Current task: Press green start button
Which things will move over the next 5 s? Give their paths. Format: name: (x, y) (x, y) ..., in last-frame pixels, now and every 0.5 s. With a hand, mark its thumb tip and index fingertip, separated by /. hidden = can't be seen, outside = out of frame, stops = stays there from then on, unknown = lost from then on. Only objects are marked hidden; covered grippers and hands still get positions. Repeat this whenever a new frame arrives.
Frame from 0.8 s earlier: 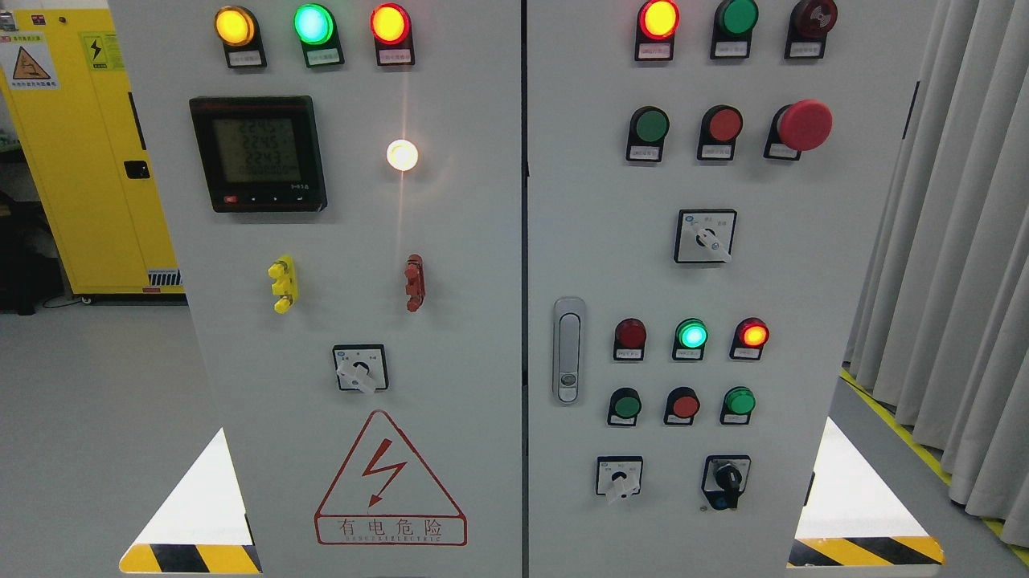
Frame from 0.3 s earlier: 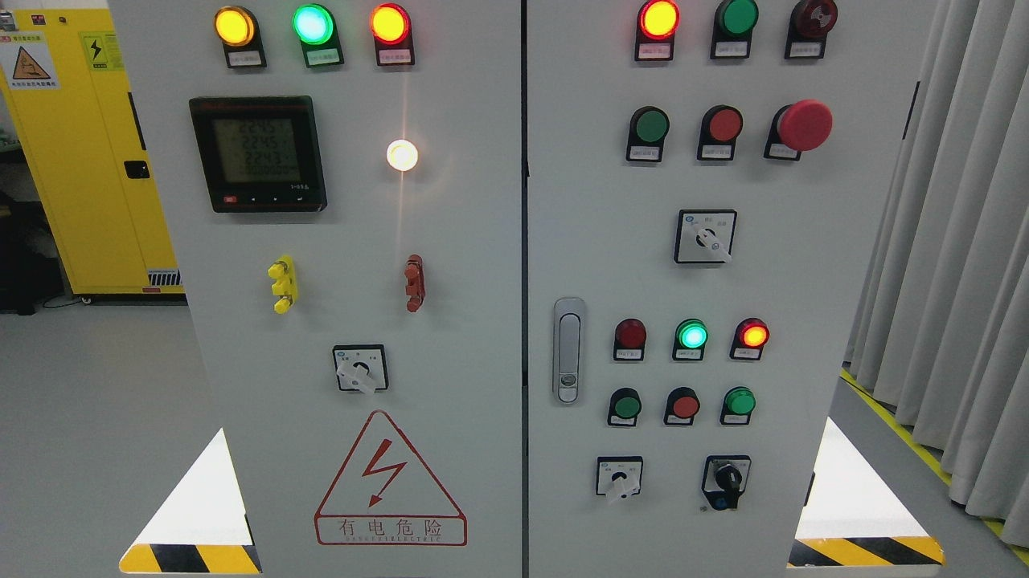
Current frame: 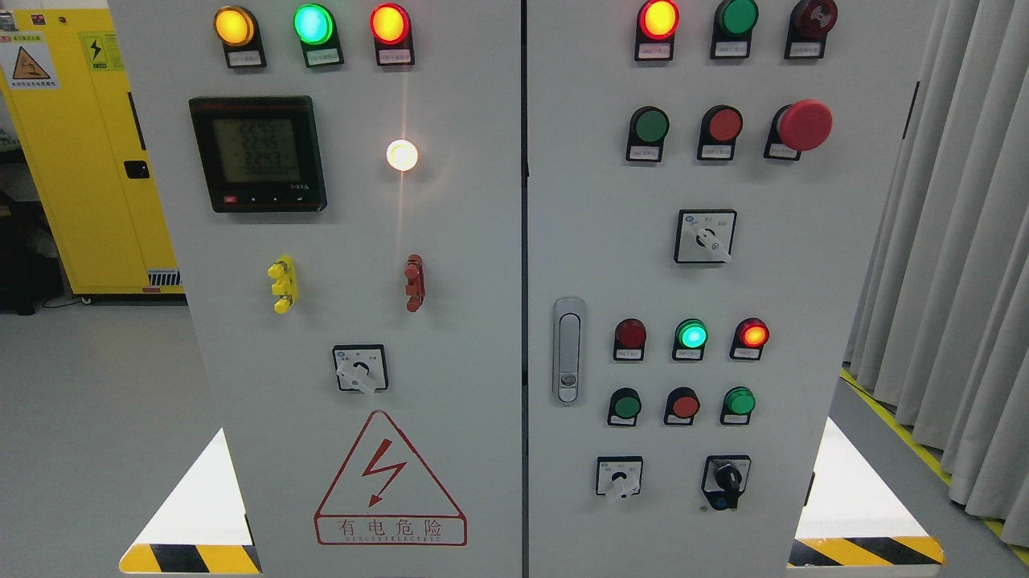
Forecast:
right robot hand: outside outside outside outside outside outside outside (650, 528)/(644, 421) (640, 523)/(634, 418) (632, 519)/(627, 417) (631, 511)/(628, 413)

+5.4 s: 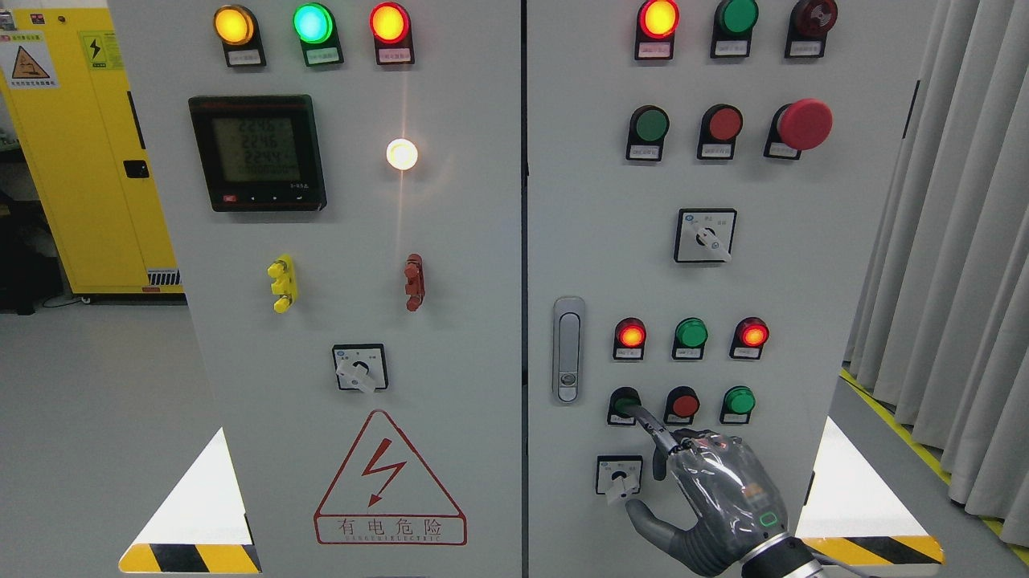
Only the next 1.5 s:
right robot hand: (632, 504)/(633, 409) (633, 501)/(633, 408) (633, 530)/(641, 431) (632, 559)/(650, 454)

